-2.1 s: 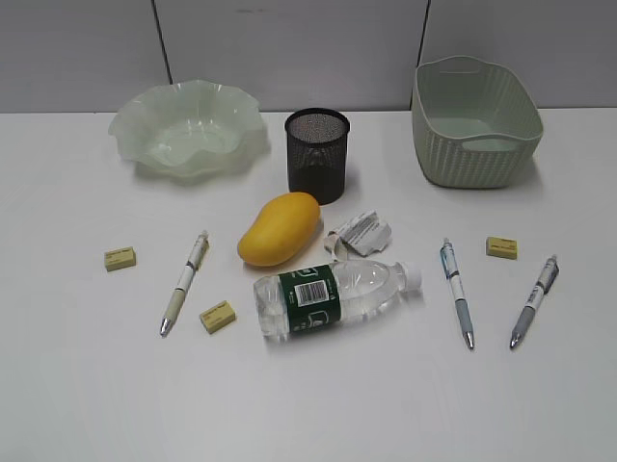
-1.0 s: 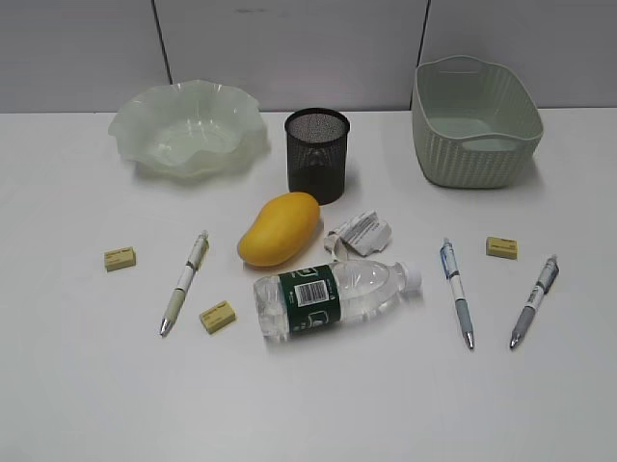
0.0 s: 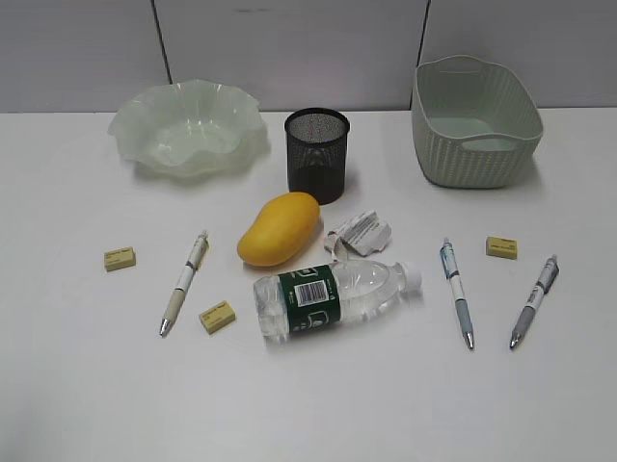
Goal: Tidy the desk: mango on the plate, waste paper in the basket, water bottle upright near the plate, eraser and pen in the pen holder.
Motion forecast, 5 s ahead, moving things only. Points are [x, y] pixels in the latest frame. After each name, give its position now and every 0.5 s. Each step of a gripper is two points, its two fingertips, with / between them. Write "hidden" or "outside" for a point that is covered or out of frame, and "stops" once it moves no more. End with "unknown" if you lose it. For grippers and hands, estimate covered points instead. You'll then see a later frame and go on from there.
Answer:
yellow mango: [280, 229] [280, 229] [280, 229] [280, 229] [280, 229] [280, 229] [280, 229] [280, 229] [278, 227] [257, 192] [225, 148]
robot's left gripper: outside outside outside outside/[51, 148] [108, 134]/[164, 150] [193, 166]/[247, 188] [237, 209]/[285, 228] [251, 228]/[296, 247] [256, 238]/[291, 253] [238, 212]/[275, 230] [189, 153]/[230, 172]

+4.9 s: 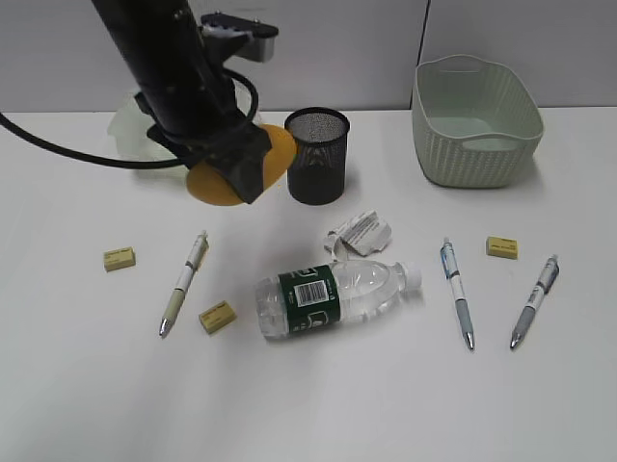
yellow mango: [241, 165] [175, 96] [156, 77] [175, 100] [194, 124] [200, 129] [203, 131] stops
robot's left gripper: [207, 170]/[246, 189] [133, 115]/[176, 127] [131, 90]/[173, 92] [169, 106]/[205, 104] [175, 121]/[212, 120] [172, 121]/[211, 119] [145, 102]/[187, 104] [120, 135]/[161, 136] [74, 122]/[119, 123] outside/[37, 162] outside

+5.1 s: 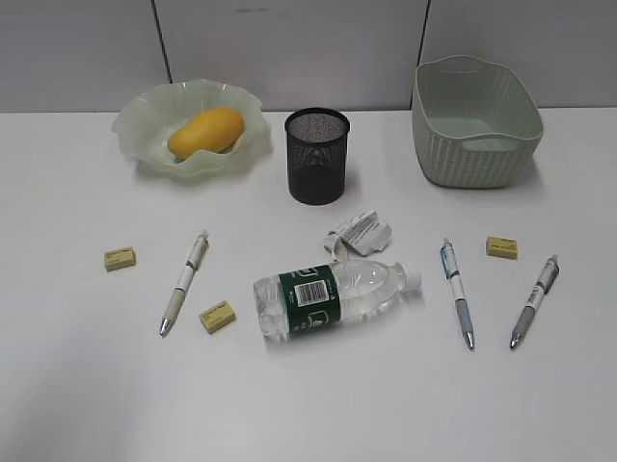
robot's right gripper: outside outside outside outside outside outside outside [521, 176]/[575, 190] [395, 172]/[440, 183] [364, 175]/[404, 192] [327, 201]/[362, 219]

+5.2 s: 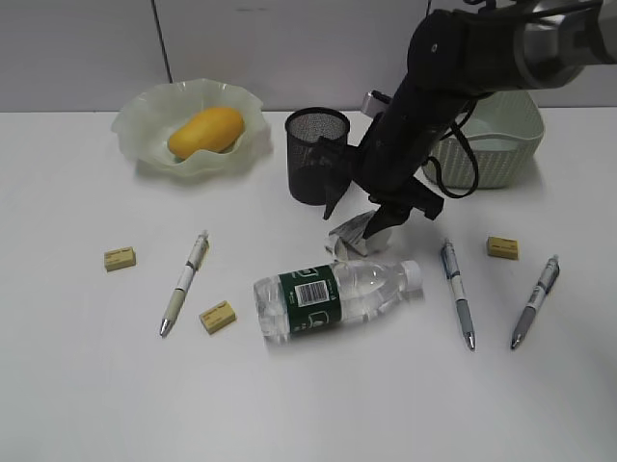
crumpled white paper: [358, 236] [357, 237] [362, 222] [394, 168] [434, 132] [467, 105] [479, 94] [461, 109] [443, 123] stops
robot's right gripper: [328, 212]/[363, 230] [347, 231]/[362, 238] [350, 222]/[355, 223] [381, 159]/[385, 159] [470, 84]/[475, 85] [491, 36]/[495, 37] [455, 91]/[488, 97] [473, 88]/[518, 93] [525, 105]/[575, 103] [543, 106]/[596, 106] [608, 215]/outside

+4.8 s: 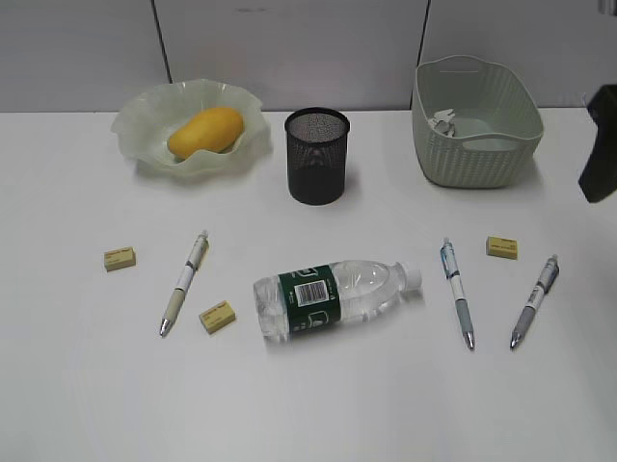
robot's left gripper: outside outside outside outside outside outside outside/[5, 61] [200, 98]/[246, 129] [296, 181]/[331, 232] [336, 204]/[367, 254] [345, 234]/[368, 286]
robot's right gripper: [593, 192]/outside outside outside stops

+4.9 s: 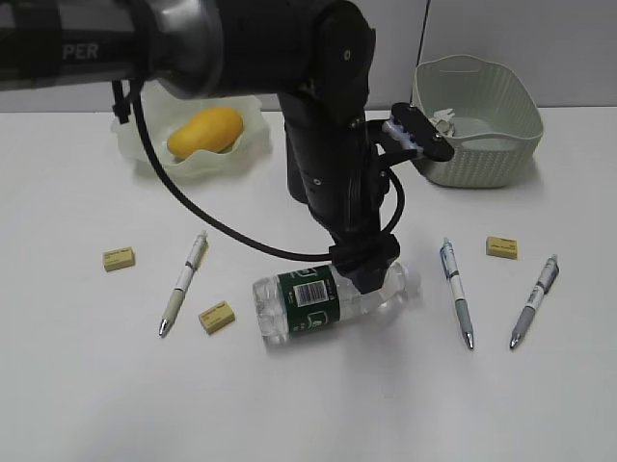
clear water bottle with green label: [334, 296] [333, 296] [332, 295] [324, 259] [310, 180] [255, 88] [119, 67] [36, 78] [28, 78] [61, 123] [90, 153]
robot's left gripper: [343, 232]/[368, 283] [342, 249]/[360, 302] [335, 269]/[350, 316] [330, 277]/[341, 316] [339, 201]/[358, 239] [259, 73]/[294, 88] [118, 55]/[158, 60] [4, 50]/[54, 47] outside/[38, 45] [51, 102]/[96, 99] [77, 138]/[119, 138]

